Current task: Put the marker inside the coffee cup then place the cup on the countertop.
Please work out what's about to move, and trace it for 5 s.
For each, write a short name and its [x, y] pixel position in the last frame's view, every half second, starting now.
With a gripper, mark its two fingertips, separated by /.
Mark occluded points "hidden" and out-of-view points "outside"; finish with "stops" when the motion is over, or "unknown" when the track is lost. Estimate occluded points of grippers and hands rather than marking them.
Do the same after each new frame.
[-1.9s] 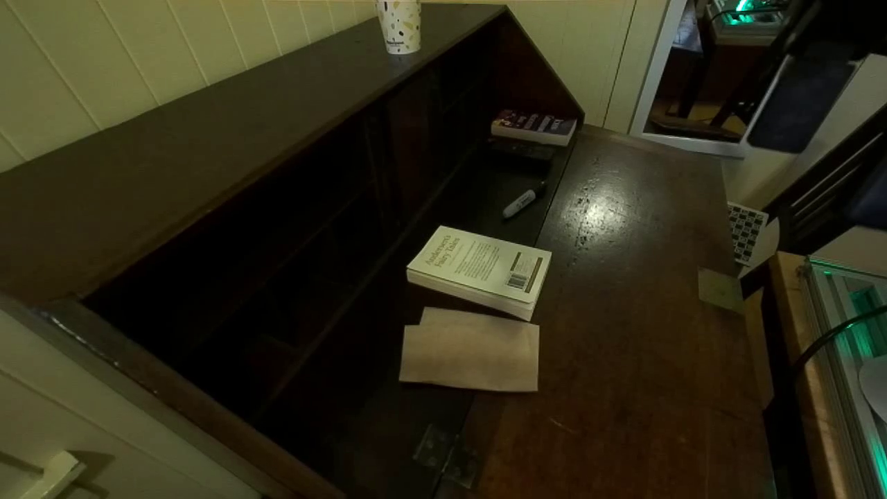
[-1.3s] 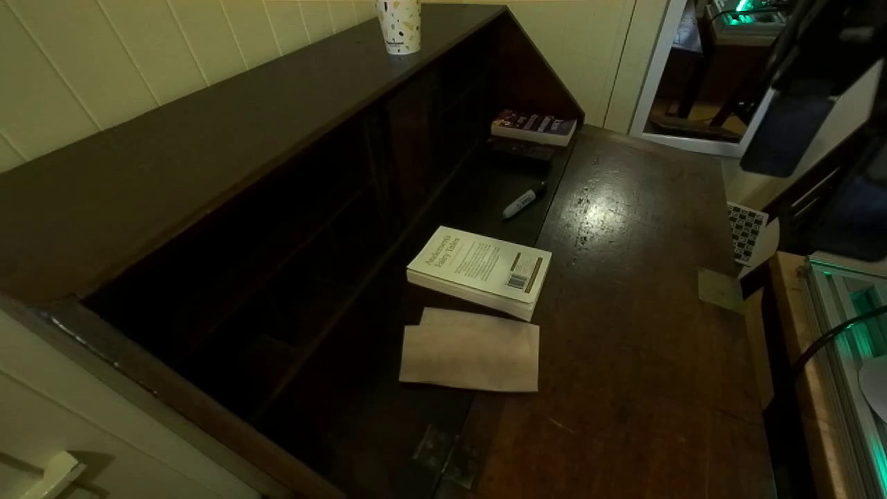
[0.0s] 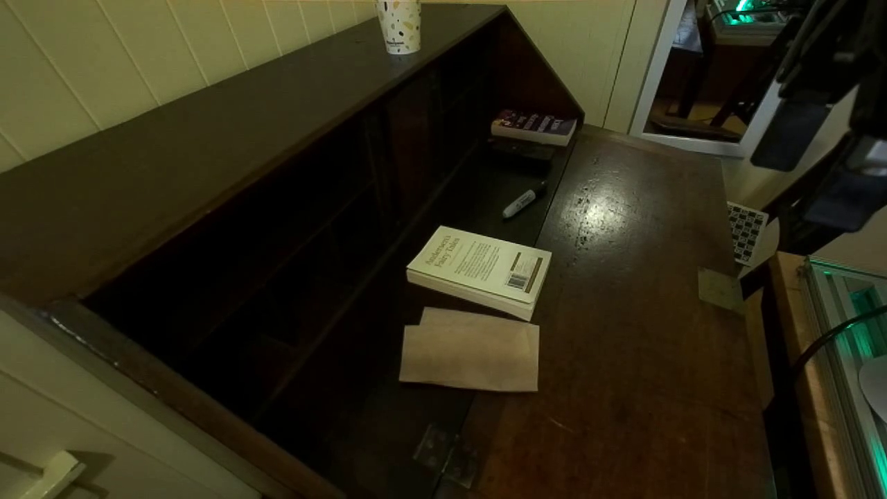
gripper: [766, 169]/[811, 223] [692, 105]/[710, 138] [638, 89]/[644, 111] [626, 95]/[626, 115] [625, 107]/[623, 133] [619, 133]/[603, 161] [591, 128]/[564, 156] [586, 140]/[554, 166] [595, 145]/[553, 165] [579, 163]/[534, 176] [558, 175]/[515, 185]

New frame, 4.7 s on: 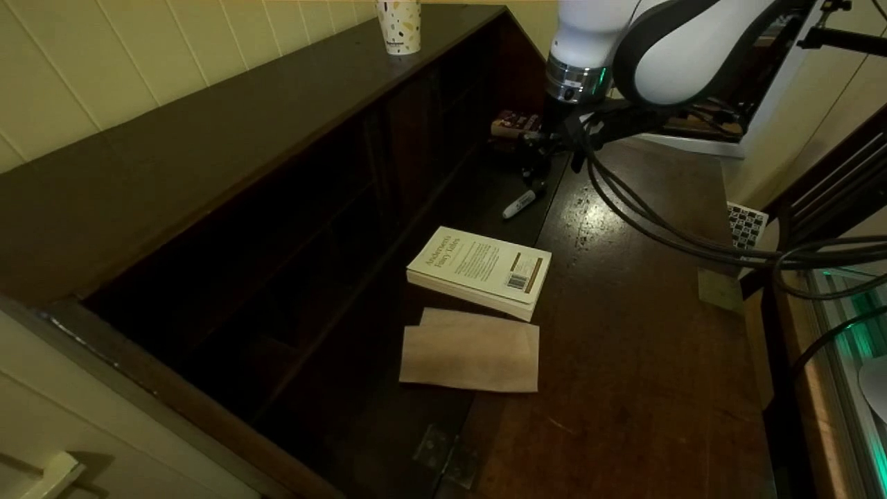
gray marker with black cap: [524, 201] [524, 201] [524, 201] [524, 201] [518, 200] [511, 198] [511, 182] [512, 162] [517, 132] [526, 85] [533, 56]
gripper: [570, 168]/[527, 180] [547, 182]/[503, 190] [536, 193]/[494, 199] [532, 197]/[491, 203] [518, 205]/[497, 208] [511, 204]/[503, 205] [508, 202]/[499, 203] [514, 178]/[506, 180] [543, 149]/[535, 152] [556, 101]/[549, 103] [570, 69]/[563, 72]

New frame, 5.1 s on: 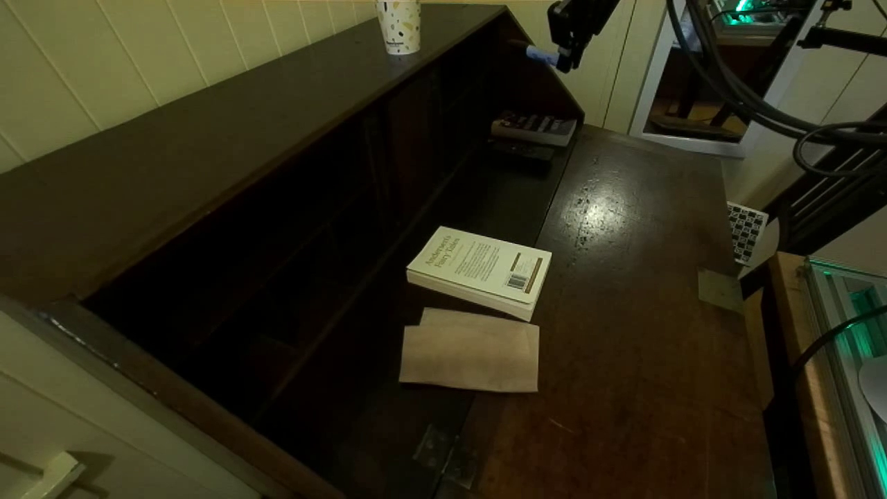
gripper: [571, 66]/[564, 69] [570, 62]/[564, 65] [567, 41]/[560, 45] outside/[561, 0] outside outside outside outside outside outside outside

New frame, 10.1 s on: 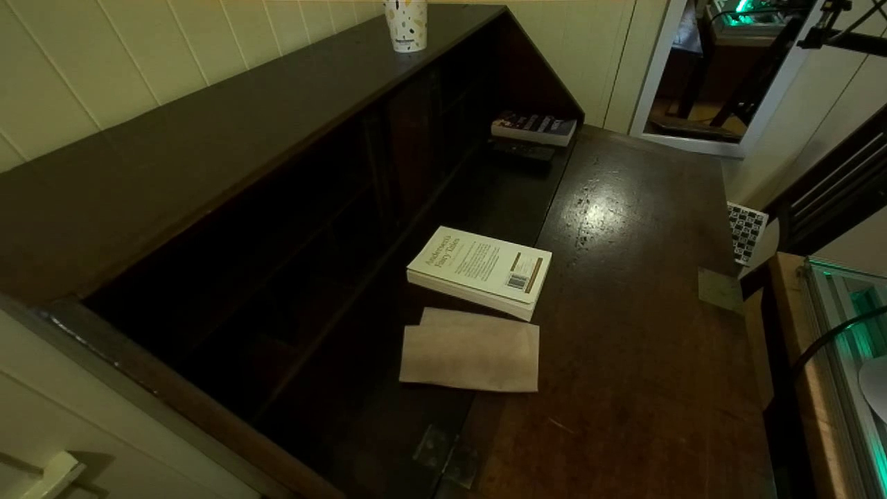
white speckled paper coffee cup: [406, 14] [406, 14] [407, 14] [406, 5] [428, 10] [452, 18] [484, 47] [516, 76] [536, 100] [535, 118] [534, 137]
gripper: outside outside outside outside outside outside [513, 28]/[515, 29] [537, 63]/[538, 64] [553, 91]/[554, 92] [553, 93]/[554, 94] [548, 123]/[549, 124]

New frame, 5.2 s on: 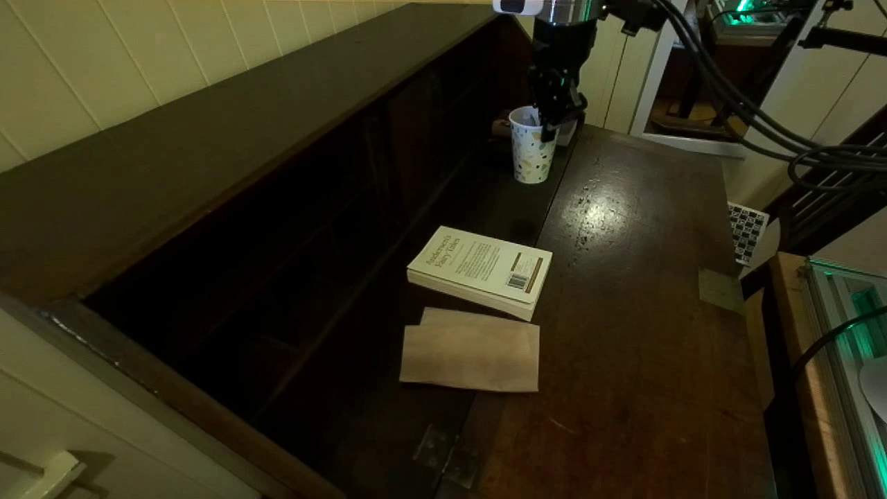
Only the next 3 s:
white speckled paper coffee cup: [534, 144] [526, 165] [520, 179] stops
gripper: [544, 136]/[545, 137] [535, 158]/[536, 159] [528, 172]/[529, 173] [525, 172]/[529, 178] [518, 160]/[533, 182] [509, 142]/[530, 173] [521, 118]/[537, 149]

